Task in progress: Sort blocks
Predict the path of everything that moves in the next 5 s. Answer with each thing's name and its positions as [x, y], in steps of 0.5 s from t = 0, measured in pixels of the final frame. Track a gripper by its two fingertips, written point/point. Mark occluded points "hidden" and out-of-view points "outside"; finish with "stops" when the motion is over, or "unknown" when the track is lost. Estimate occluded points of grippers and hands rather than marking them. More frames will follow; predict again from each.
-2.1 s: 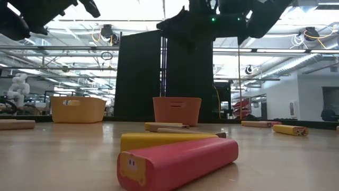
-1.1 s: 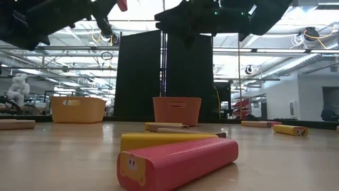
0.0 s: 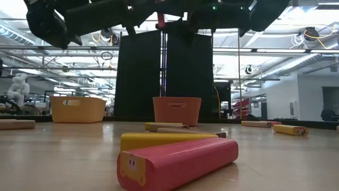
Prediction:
red block: [160, 14] [161, 19] [168, 27] [175, 66] hidden hidden hidden hidden hidden hidden hidden
robot's left gripper: [160, 2]/outside [161, 9]/[162, 3] [157, 26]/[158, 16] [126, 42]/[124, 34] [127, 39]/[126, 33] [118, 45]/[117, 39] [80, 86]/[81, 79] [16, 107]/[16, 108] [12, 117]/[9, 120] [18, 117]/[16, 120] [16, 115]/[13, 118]
robot's right gripper: [151, 9]/[155, 26] [153, 21]/[155, 27] [160, 27]/[161, 31] [174, 75]/[177, 77] [168, 91]/[175, 94] [168, 76]/[174, 80] [169, 48]/[172, 57] [160, 18]/[161, 29] [159, 20]/[161, 31] stops

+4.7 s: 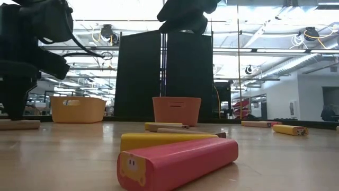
red block: hidden hidden hidden hidden hidden hidden [15, 117] [50, 72] [85, 27] [106, 1] [106, 3]
robot's left gripper: [18, 117]/[15, 119] [18, 115]/[15, 118] [22, 118]/[21, 120] [19, 117]/[17, 121] [15, 125]/[10, 130] [12, 127]/[7, 132] [24, 117]/[21, 118] [116, 26]/[113, 21] outside outside outside
robot's right gripper: [159, 20]/[161, 31] [159, 20]/[161, 31] [159, 20]/[161, 31] [159, 20]/[161, 31] [159, 20]/[161, 31] [159, 20]/[161, 31] [159, 20]/[161, 31] [156, 18]/[159, 29] outside outside [113, 4]/[121, 15]

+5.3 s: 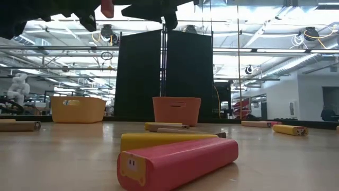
red block: [107, 4] [112, 5] [118, 8] [126, 10] [134, 13] [164, 66] [179, 88] hidden hidden hidden hidden
robot's left gripper: outside outside outside outside [123, 9]/outside [109, 42]/[108, 33] [107, 43]/[106, 35] [107, 43]/[106, 35] [107, 42]/[103, 32] [107, 41]/[101, 30] [106, 43]/[100, 33]
robot's right gripper: [115, 4]/[123, 14] outside/[118, 3] outside/[118, 6] outside/[117, 4] [122, 4]/[126, 8] [165, 71]/[168, 72] [177, 89]/[180, 90] [173, 88]/[180, 91] [167, 35]/[166, 54] outside/[207, 1] [202, 64]/[162, 71]

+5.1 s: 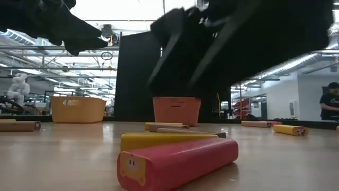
red block: [177, 164] [177, 163] [181, 163] [168, 21] [171, 59] hidden hidden hidden hidden hidden hidden
robot's left gripper: [106, 43]/[100, 33] [106, 43]/[100, 33] [106, 43]/[100, 34] [106, 43]/[100, 33] [106, 43]/[100, 33] [106, 42]/[101, 32] [102, 55]/[96, 45] [96, 53]/[89, 42] stops
robot's right gripper: [191, 93]/[154, 93] [210, 183]/[164, 161] [195, 159]/[177, 152] [168, 26]/[163, 25] [168, 62]/[168, 61] [176, 79]/[178, 79] [187, 76]/[190, 77] [252, 88]/[258, 87] [267, 113]/[273, 112] [266, 118]/[272, 117] [268, 123]/[275, 121]

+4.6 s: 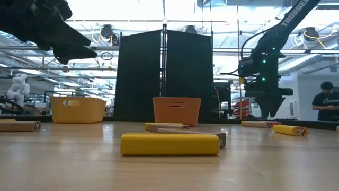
robot's left gripper: [95, 54]/[90, 43] [95, 54]/[90, 42] [96, 52]/[90, 40] [103, 17]/[96, 8] [106, 27]/[102, 20] [106, 30]/[101, 23] [106, 31]/[101, 24] [103, 38]/[99, 33] [103, 41]/[98, 34] [104, 36]/[100, 30] [104, 35]/[100, 31]
robot's right gripper: [266, 118]/[272, 117] [269, 123]/[275, 121] [265, 123]/[270, 122] [266, 124]/[270, 122] [257, 113]/[262, 112] [267, 123]/[273, 122] [266, 120]/[272, 119] [270, 116]/[275, 115] [271, 123]/[276, 122] [271, 125]/[276, 124] [272, 125]/[274, 125]

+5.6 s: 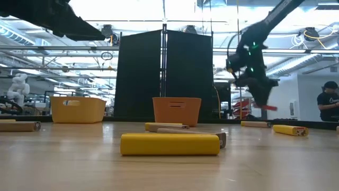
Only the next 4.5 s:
red block: [265, 107] [227, 98] [189, 89] hidden hidden hidden hidden hidden hidden hidden
robot's left gripper: [104, 37]/[101, 34] [104, 36]/[101, 33] [104, 38]/[100, 34] [103, 40]/[100, 36] [101, 46]/[97, 43] [97, 53]/[91, 51] [103, 40]/[97, 34] [113, 34]/[116, 26] [125, 65]/[128, 58] [143, 68]/[137, 63]
robot's right gripper: [260, 107]/[263, 107] [202, 77]/[204, 78] [171, 81]/[174, 83] [170, 82]/[173, 85] [214, 57]/[216, 62] [289, 49]/[288, 53] [327, 75]/[324, 79] [329, 98]/[323, 100] [299, 70]/[294, 77] [236, 28]/[237, 34]

